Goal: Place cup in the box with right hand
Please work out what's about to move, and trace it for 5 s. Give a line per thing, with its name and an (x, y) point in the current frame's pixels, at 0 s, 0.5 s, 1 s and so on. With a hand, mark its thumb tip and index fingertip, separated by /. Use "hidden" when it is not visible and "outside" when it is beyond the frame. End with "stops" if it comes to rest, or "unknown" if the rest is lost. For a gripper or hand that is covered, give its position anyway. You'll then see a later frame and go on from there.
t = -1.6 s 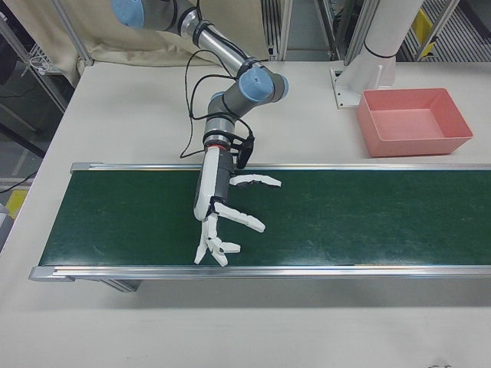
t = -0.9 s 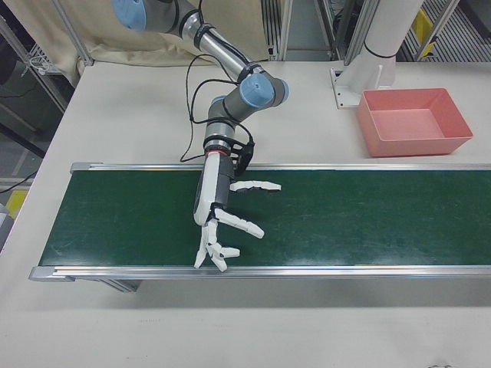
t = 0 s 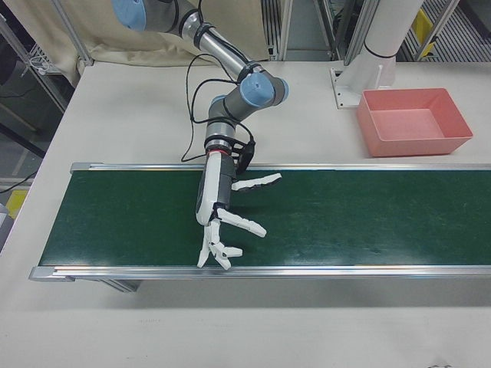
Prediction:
blue plastic cup: hidden hidden hidden hidden hidden hidden hidden (479, 215) (465, 215) (437, 215) (410, 215)
white five-fingered robot hand: (280, 176)/(265, 234) (278, 178)/(261, 235) (276, 180)/(258, 237) (277, 182)/(258, 239) (280, 185)/(262, 243) (282, 187)/(264, 245) stops

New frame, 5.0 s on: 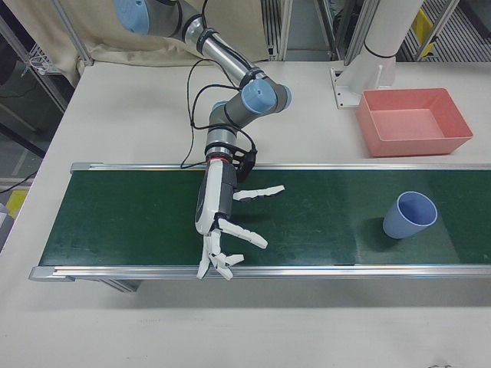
blue plastic cup: (410, 215) (380, 215) (351, 215) (324, 215) (298, 215) (285, 215) (291, 203) (304, 185) (324, 163) (366, 127) (408, 91)
white five-fingered robot hand: (283, 188)/(266, 245) (289, 189)/(272, 245) (294, 190)/(277, 245) (297, 190)/(281, 244) (301, 191)/(285, 244) (298, 192)/(282, 244) (307, 179)/(292, 231) (319, 161)/(305, 214) (337, 139)/(327, 191) (373, 105)/(372, 150) (409, 71)/(418, 109)

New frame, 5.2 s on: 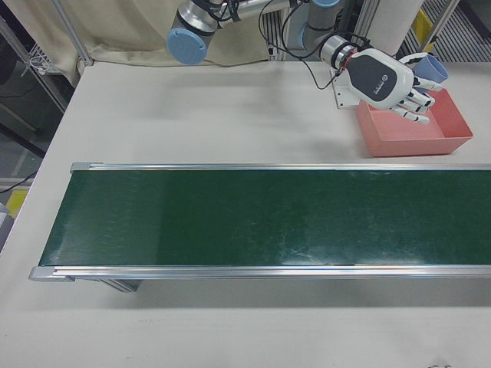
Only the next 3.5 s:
blue plastic cup: (429, 73) (430, 86) (432, 100) (431, 104) (429, 109) stops
white five-fingered robot hand: (427, 54)/(441, 88) (437, 64)/(444, 95) (446, 74)/(447, 103) (424, 60)/(431, 101) (403, 46)/(415, 99) (363, 68)/(372, 127) (302, 120)/(298, 179) (229, 157)/(213, 217)

